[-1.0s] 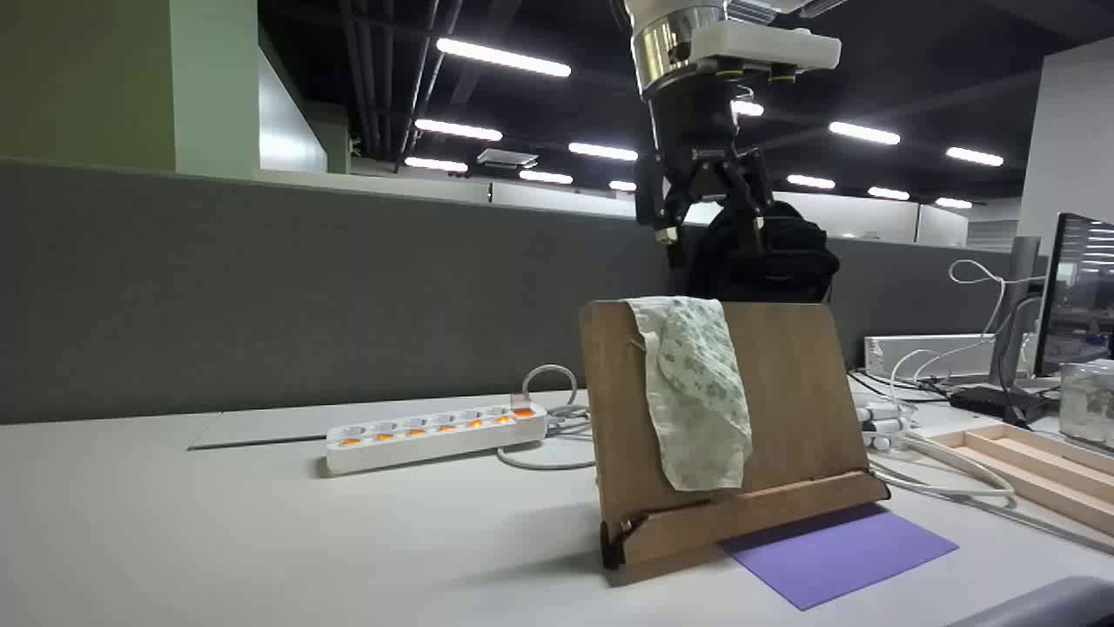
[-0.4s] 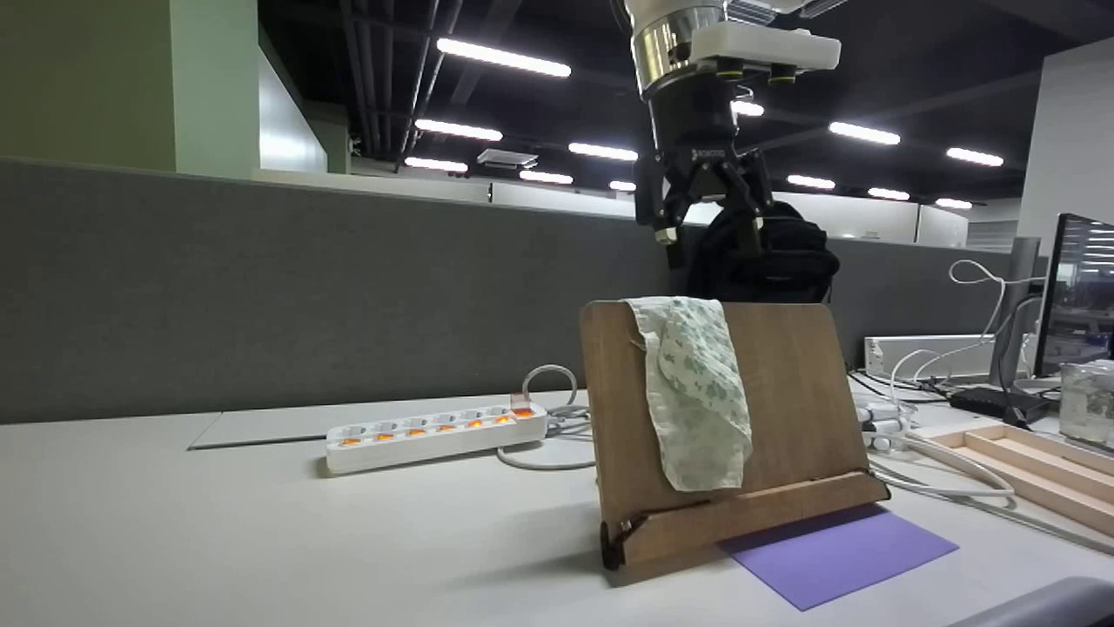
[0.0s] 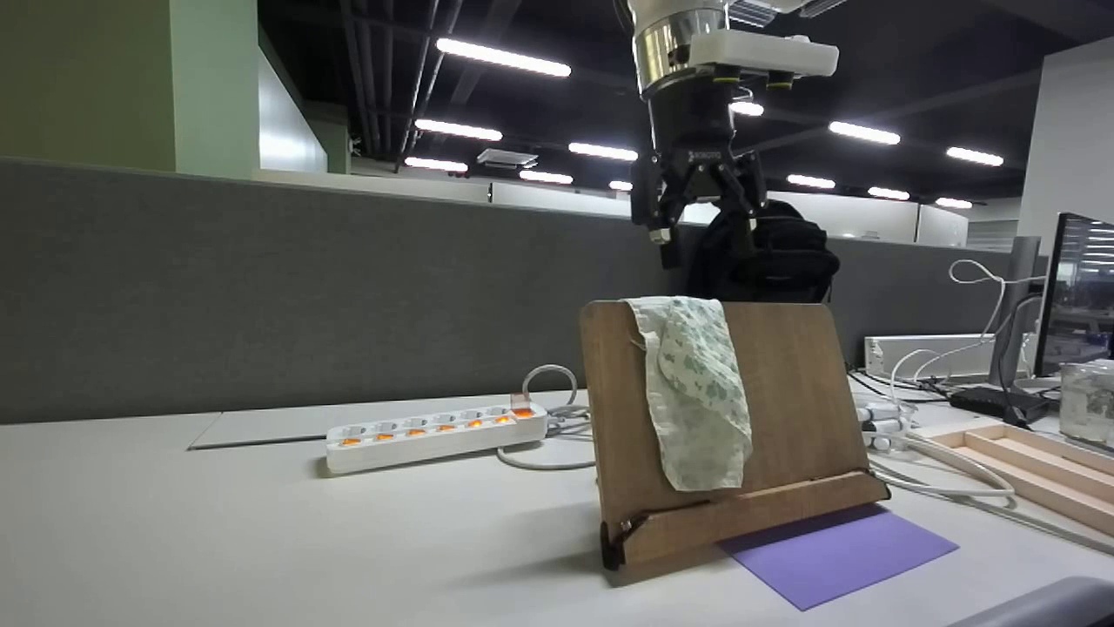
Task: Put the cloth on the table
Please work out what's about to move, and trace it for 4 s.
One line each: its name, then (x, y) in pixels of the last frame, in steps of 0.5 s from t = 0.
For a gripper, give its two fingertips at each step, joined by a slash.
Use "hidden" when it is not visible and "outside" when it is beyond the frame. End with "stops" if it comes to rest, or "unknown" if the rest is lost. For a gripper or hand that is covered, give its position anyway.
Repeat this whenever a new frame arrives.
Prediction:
white cloth with green pattern: (693, 392) (693, 392) (693, 392) (683, 397) (672, 399) (601, 369) (538, 383) (489, 438) (439, 492)
black robot gripper: (670, 266)/(750, 256) (656, 275)/(727, 272) (649, 305)/(715, 301) (661, 326)/(694, 324) (663, 327)/(674, 327) (591, 300)/(599, 300) (527, 311)/(536, 311) (480, 358)/(491, 357) (434, 405)/(446, 404)

